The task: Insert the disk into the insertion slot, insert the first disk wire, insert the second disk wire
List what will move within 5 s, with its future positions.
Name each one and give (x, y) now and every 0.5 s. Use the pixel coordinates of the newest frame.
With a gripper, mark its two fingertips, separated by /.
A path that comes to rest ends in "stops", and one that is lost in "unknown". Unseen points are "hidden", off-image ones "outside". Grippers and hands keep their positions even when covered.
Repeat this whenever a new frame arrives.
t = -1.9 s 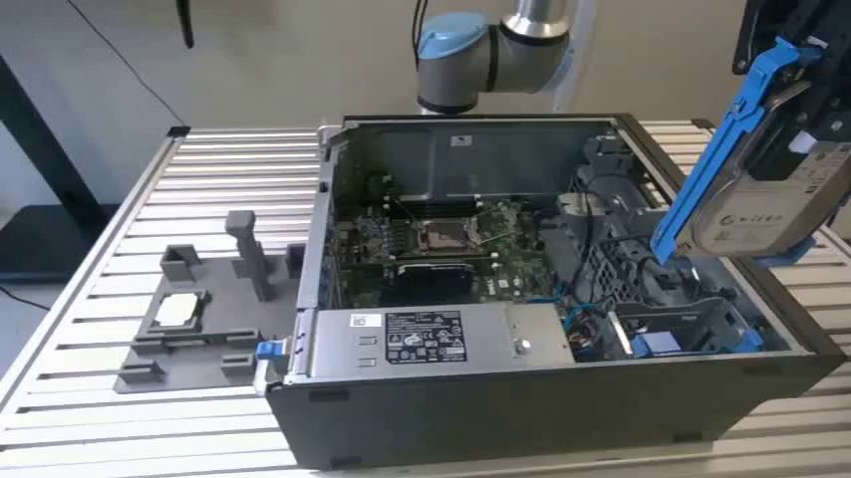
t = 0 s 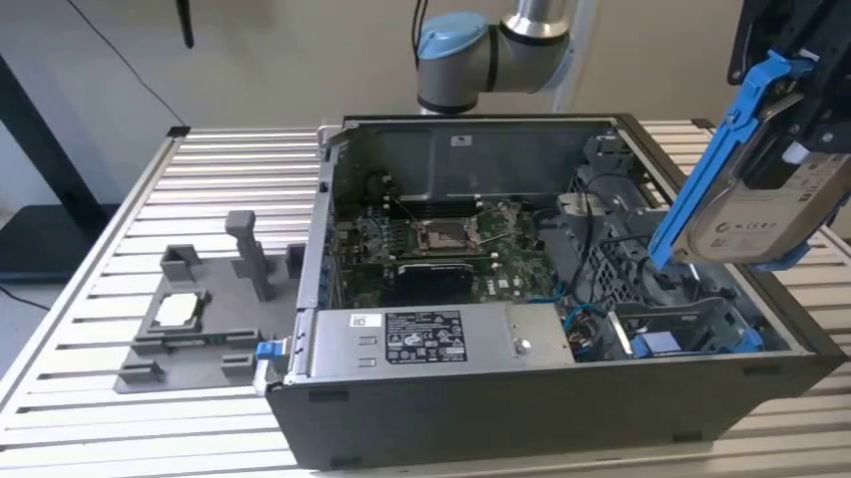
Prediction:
hard disk in blue caddy: (789, 169) (787, 171) (786, 174) (785, 176) (783, 179) (781, 183) (778, 187) (776, 190) stops
gripper: (738, 164)/(760, 184) (738, 164)/(760, 185) (737, 165)/(759, 186) (735, 168)/(757, 189) (733, 172)/(754, 192) (731, 175)/(752, 196) (729, 178)/(750, 198) (727, 182)/(747, 203) (724, 186)/(744, 207) stops

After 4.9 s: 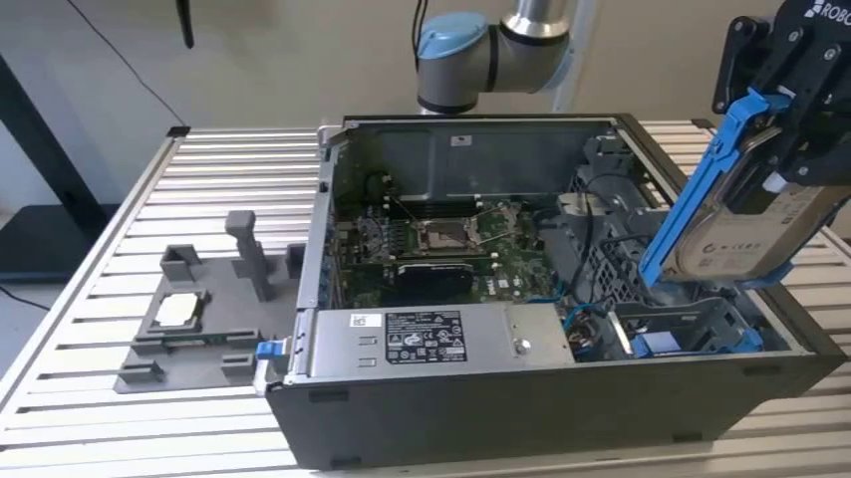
hard disk in blue caddy: (773, 195) (771, 198) (769, 201) (767, 204) (765, 207) (759, 214) (755, 219) (751, 224) (750, 227) stops
gripper: (723, 187)/(743, 208) (722, 189)/(742, 210) (720, 192)/(740, 213) (718, 195)/(738, 216) (716, 198)/(735, 219) (711, 205)/(730, 226) (707, 211)/(726, 232) (704, 215)/(723, 236) (702, 218)/(720, 239) stops

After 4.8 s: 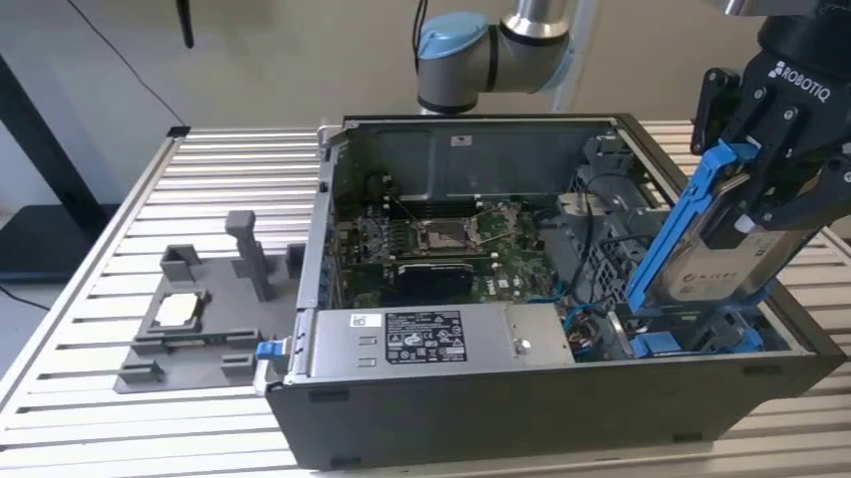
hard disk in blue caddy: (747, 232) (746, 234) (745, 236) (744, 237) (741, 242) (739, 246) (737, 250) (734, 254) (732, 256) (730, 258) (726, 263)
gripper: (701, 221)/(719, 242) (700, 222)/(718, 243) (699, 224)/(716, 245) (697, 226)/(715, 247) (694, 230)/(712, 251) (693, 234)/(711, 255) (691, 237)/(710, 258) (689, 240)/(708, 261) (688, 242)/(706, 263) stops

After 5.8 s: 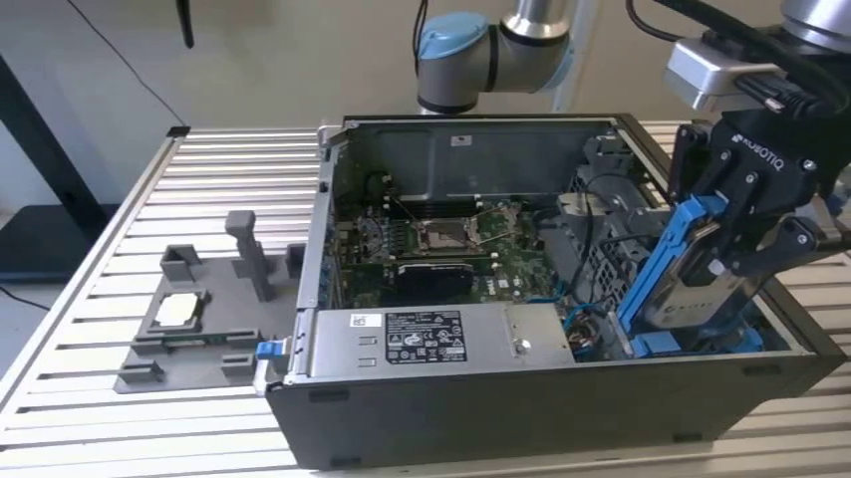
hard disk in blue caddy: (721, 271) (715, 279) (710, 285) (708, 290) stops
gripper: (678, 257)/(695, 278) (674, 264)/(690, 285) (670, 270)/(686, 291) (667, 274)/(682, 295) (666, 275)/(682, 296) (666, 276)/(682, 296) (665, 274)/(683, 298) (661, 266)/(690, 305) (661, 268)/(688, 304) (665, 277)/(681, 297) (665, 277)/(681, 297)

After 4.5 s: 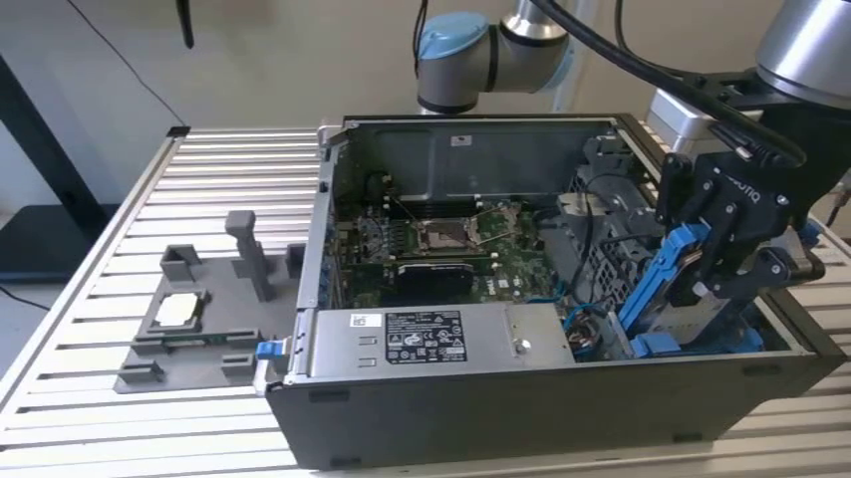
hard disk in blue caddy: (706, 295) (705, 295) (703, 294) (685, 316) (657, 355) stops
gripper: (665, 277)/(681, 297) (665, 277)/(681, 297) (664, 275)/(679, 295) (663, 274)/(678, 295) (662, 270)/(682, 297) (671, 256)/(692, 283) (673, 247)/(694, 273) (669, 237)/(690, 264) (662, 227)/(682, 252) (655, 218)/(674, 242) (653, 218)/(671, 241)

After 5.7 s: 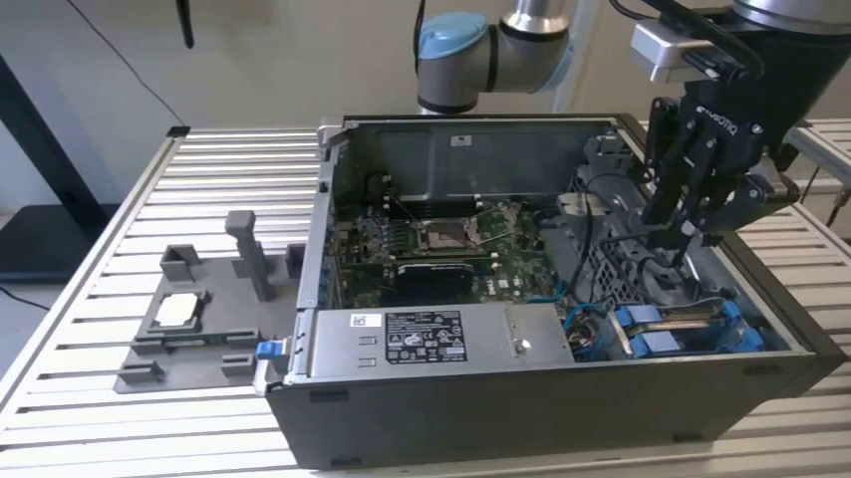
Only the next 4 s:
gripper: (653, 220)/(671, 243) (651, 222)/(669, 245) (651, 224)/(669, 247) (651, 224)/(669, 247) (655, 230)/(664, 242) (657, 232)/(662, 239) stops

